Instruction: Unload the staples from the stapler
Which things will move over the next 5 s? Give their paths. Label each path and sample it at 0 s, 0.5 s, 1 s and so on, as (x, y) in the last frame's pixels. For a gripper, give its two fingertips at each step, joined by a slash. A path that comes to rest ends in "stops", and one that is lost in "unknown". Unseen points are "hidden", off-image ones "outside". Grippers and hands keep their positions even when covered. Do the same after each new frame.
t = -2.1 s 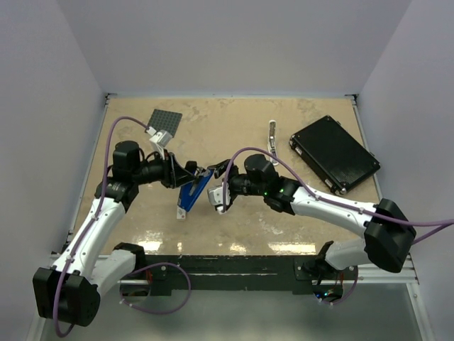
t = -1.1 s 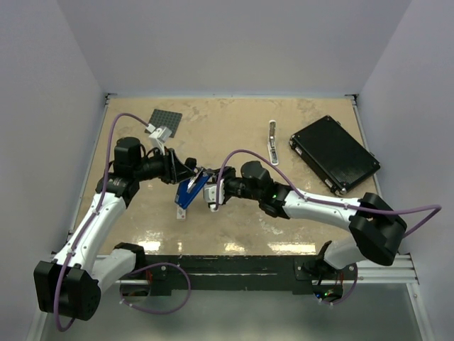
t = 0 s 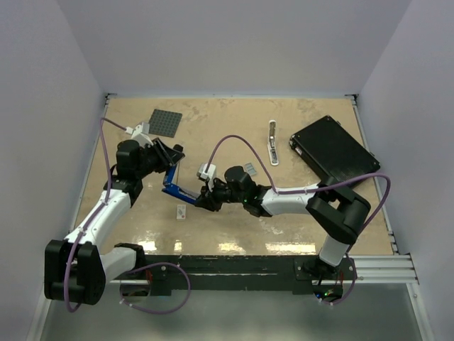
blue stapler: (177, 185) (178, 189) (181, 189) (183, 185) (180, 174) (175, 152) (183, 147) (186, 148) (178, 151) (177, 170) (178, 198)
robot's left gripper: (178, 156)/(183, 154) (167, 152)/(172, 150) (165, 150)/(170, 147) (162, 154)/(167, 151) (155, 147)/(160, 145) (148, 143)/(152, 142) (155, 144)/(158, 144) (158, 150)/(161, 151) (147, 146)/(151, 146) (160, 149)/(164, 152) (175, 161)/(180, 167)
robot's right gripper: (195, 204)/(196, 201) (194, 210)/(195, 209) (193, 211)/(195, 210) (196, 208)/(197, 207) (197, 192)/(198, 191) (209, 158)/(210, 156) (220, 141)/(221, 139) (222, 132)/(223, 130) (213, 160)/(214, 158) (211, 167)/(214, 162) (209, 163)/(217, 148)

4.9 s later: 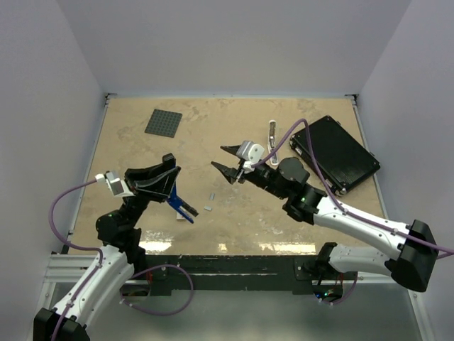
blue stapler: (178, 198) (182, 200) (184, 200) (184, 200) (183, 200) (192, 185) (194, 176) (211, 150) (219, 133) (220, 132) (220, 129)
robot's left gripper: (174, 160)/(178, 165) (181, 167)/(184, 173) (180, 167)/(183, 174) (181, 167)/(183, 174) (176, 165)/(179, 172) (165, 164)/(169, 169) (168, 164)/(174, 169) (170, 167)/(182, 173) (149, 156)/(171, 162) (143, 164)/(167, 170) (145, 164)/(168, 169)
robot's right gripper: (211, 162)/(220, 148) (194, 196)/(195, 174) (189, 209)/(186, 191) (182, 210)/(181, 197) (182, 208)/(181, 201) (200, 191)/(200, 186) (205, 177)/(206, 173) (214, 144)/(217, 141) (219, 133)/(223, 130) (222, 128)/(226, 125) (220, 132)/(223, 129)

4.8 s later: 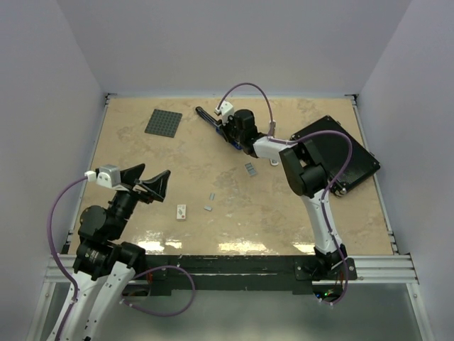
small grey tray of staples: (250, 169) (250, 169) (250, 169) (250, 169) (250, 169) (250, 169) (250, 169) (252, 171) (241, 186) hidden (232, 208)
robot's left gripper: (145, 164)/(168, 170) (145, 164)/(168, 169) (149, 165)/(172, 168) (159, 158)/(183, 157) (150, 160)/(175, 160) (149, 161)/(174, 160) (149, 161)/(174, 160) stops
robot's right gripper: (220, 130)/(223, 128) (216, 131)/(226, 122) (221, 114)/(242, 105) (238, 149)/(255, 143) (242, 164)/(256, 158) (243, 166)/(255, 160) (240, 169)/(252, 163) (244, 170)/(250, 167) (239, 181)/(244, 178) (225, 207)/(228, 202) (220, 204)/(227, 197)

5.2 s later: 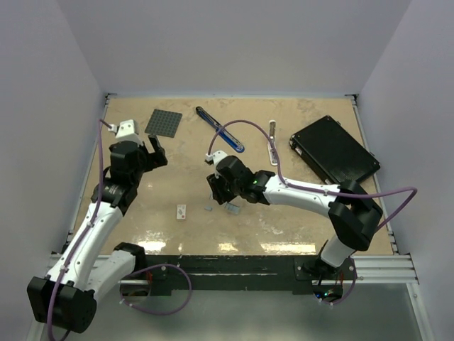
robot's left gripper: (138, 156)/(163, 150) (137, 155)/(161, 149) (139, 154)/(163, 149) (140, 153)/(164, 149) (140, 153)/(164, 149) (140, 153)/(164, 149) (132, 152)/(156, 146) (120, 153)/(145, 145) stops
robot's right gripper: (214, 197)/(221, 192) (221, 204)/(234, 201) (226, 213)/(239, 213) (226, 210)/(240, 211) (226, 210)/(239, 212) (220, 202)/(232, 202) (214, 195)/(223, 191) (205, 205)/(211, 198) (203, 209)/(208, 201) (205, 211)/(209, 204) (206, 209)/(208, 205)

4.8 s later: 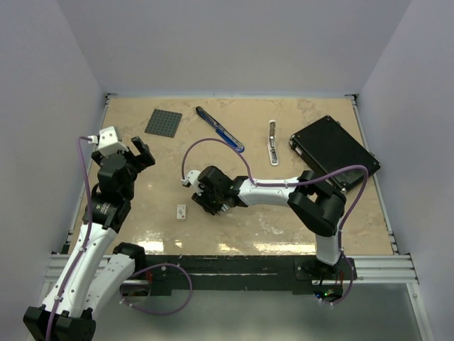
robot's left gripper: (121, 154)/(146, 145) (121, 154)/(146, 145) (121, 154)/(146, 145) (121, 154)/(146, 145) (104, 159)/(129, 146) stops
robot's right gripper: (206, 210)/(209, 204) (206, 209)/(208, 206) (204, 205)/(206, 201) (209, 208)/(213, 202) (199, 209)/(206, 203) (199, 215)/(206, 209) (200, 214)/(206, 209) (201, 214)/(205, 210) (203, 212)/(205, 210) (203, 208)/(205, 206) (221, 208)/(223, 206)

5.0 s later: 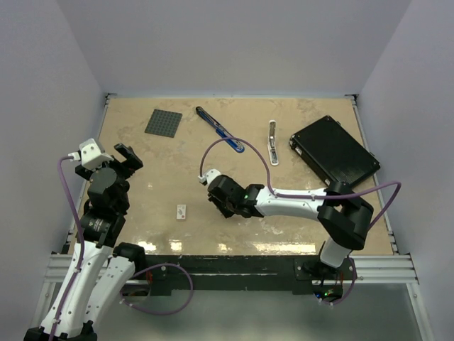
robot's right gripper: (222, 208)/(224, 206) (224, 205)/(226, 203) (223, 206)/(225, 203) (224, 207)/(226, 205) (224, 208)/(227, 205) (224, 208)/(227, 205) (220, 206)/(226, 201) (208, 195)/(219, 191) (207, 196)/(217, 192) (202, 197)/(210, 194) (203, 198)/(209, 195)

